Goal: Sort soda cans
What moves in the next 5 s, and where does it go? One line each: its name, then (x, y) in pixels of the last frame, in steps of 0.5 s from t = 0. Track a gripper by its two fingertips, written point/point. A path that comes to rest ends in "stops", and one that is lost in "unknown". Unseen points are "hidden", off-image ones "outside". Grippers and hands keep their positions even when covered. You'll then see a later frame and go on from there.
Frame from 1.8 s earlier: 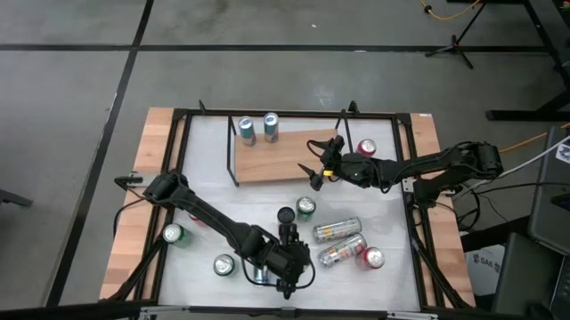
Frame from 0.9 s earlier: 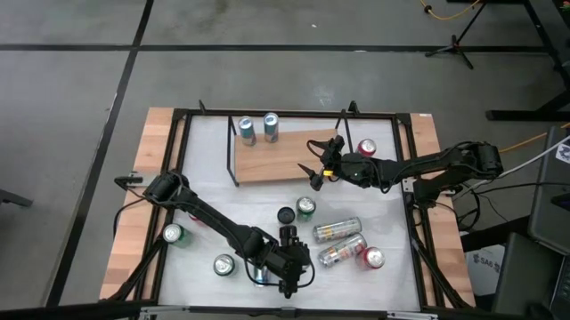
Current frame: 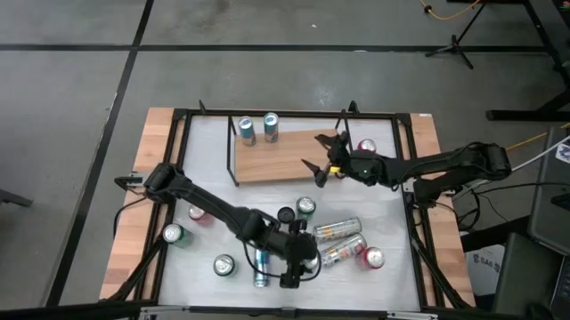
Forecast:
slim silver and blue can: (308, 264) (309, 241) (301, 199) (283, 166) (270, 158) (257, 151) (254, 150) stops
robot's left gripper: (314, 253)/(312, 268) (315, 227)/(312, 242) (303, 184)/(300, 199) (286, 150)/(282, 163) (271, 141)/(268, 152) (258, 139)/(257, 151) (256, 141)/(255, 152) stops
robot's right gripper: (302, 158)/(315, 137) (314, 144)/(330, 124) (319, 137)/(338, 120) stops

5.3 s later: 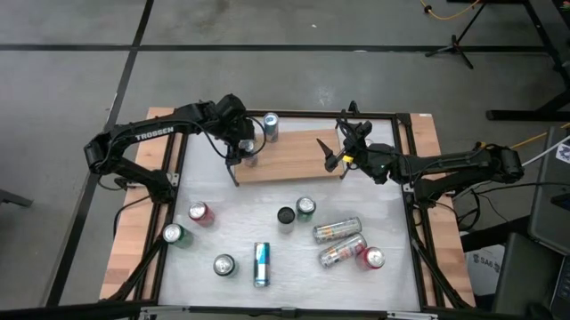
robot's left gripper: (254, 141)/(253, 156) (253, 137)/(252, 154) (253, 135)/(253, 152) (250, 126)/(251, 143) (252, 132)/(253, 150) stops
robot's right gripper: (318, 138)/(337, 120) (318, 138)/(337, 120) (318, 137)/(337, 120) (320, 133)/(340, 114) (361, 114)/(384, 101) (367, 129)/(387, 123) (359, 143)/(377, 137) (357, 147)/(375, 141) (357, 149)/(375, 142) (359, 149)/(373, 144) (366, 161)/(375, 152)

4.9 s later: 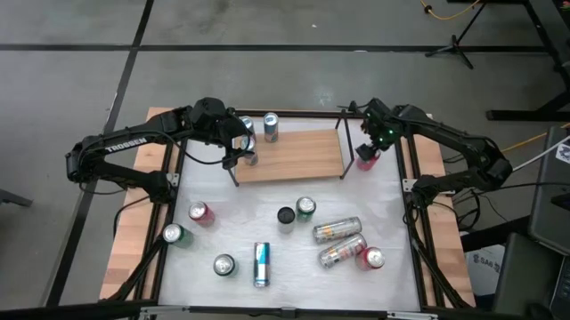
robot's right gripper: (363, 158)/(374, 150) (370, 166)/(375, 155) (372, 167)/(374, 154) (371, 168)/(374, 153) (368, 163)/(376, 148) (369, 160)/(385, 149) (369, 160)/(387, 152) stops

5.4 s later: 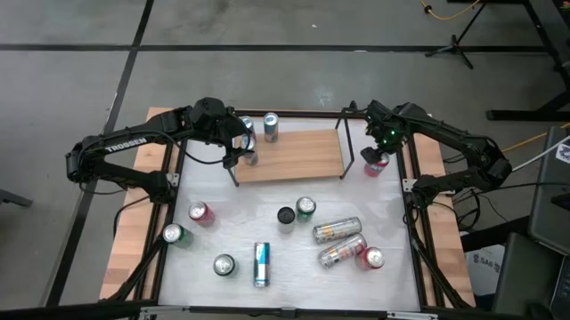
red soda can: (376, 164) (376, 164) (377, 164) (377, 164) (377, 164) (376, 163) (374, 159) (375, 154) (371, 161) (363, 177) (354, 192)
robot's right gripper: (372, 161)/(384, 154) (374, 164)/(381, 152) (375, 164)/(380, 152) (375, 164)/(380, 151) (375, 164)/(380, 152) (374, 163)/(381, 152) (373, 160)/(380, 149) (374, 153)/(382, 141) (377, 155)/(385, 144) (369, 175)/(375, 161) (356, 193)/(360, 179)

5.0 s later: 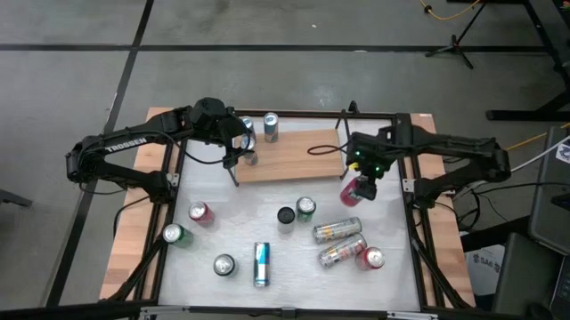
red soda can: (354, 192) (342, 186) (329, 181) (326, 166) (324, 157) (325, 157) (334, 160) stops
robot's right gripper: (356, 193)/(360, 179) (341, 190)/(345, 176) (330, 184)/(333, 169) (326, 164)/(330, 150) (323, 160)/(326, 145) (324, 160)/(326, 146) (331, 163)/(333, 148) (331, 163)/(333, 148) (331, 163)/(333, 148) (331, 163)/(333, 148) (331, 162)/(334, 143)

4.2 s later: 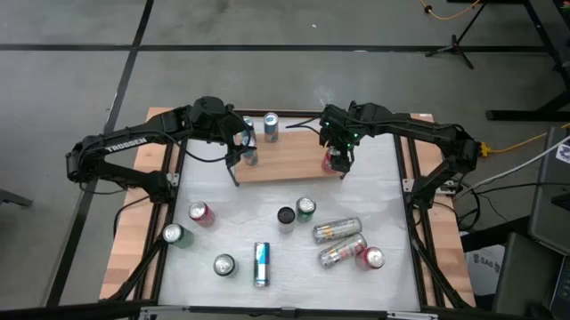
robot's left gripper: (254, 130)/(256, 148) (254, 130)/(256, 148) (254, 130)/(256, 148) (254, 131)/(257, 149) (258, 155)/(260, 171) (227, 191)/(234, 204) (193, 195)/(205, 208) (190, 199)/(202, 213) stops
robot's right gripper: (331, 163)/(333, 148) (331, 163)/(333, 148) (331, 161)/(334, 141) (329, 157)/(332, 136) (314, 166)/(313, 143) (313, 182)/(308, 157) stops

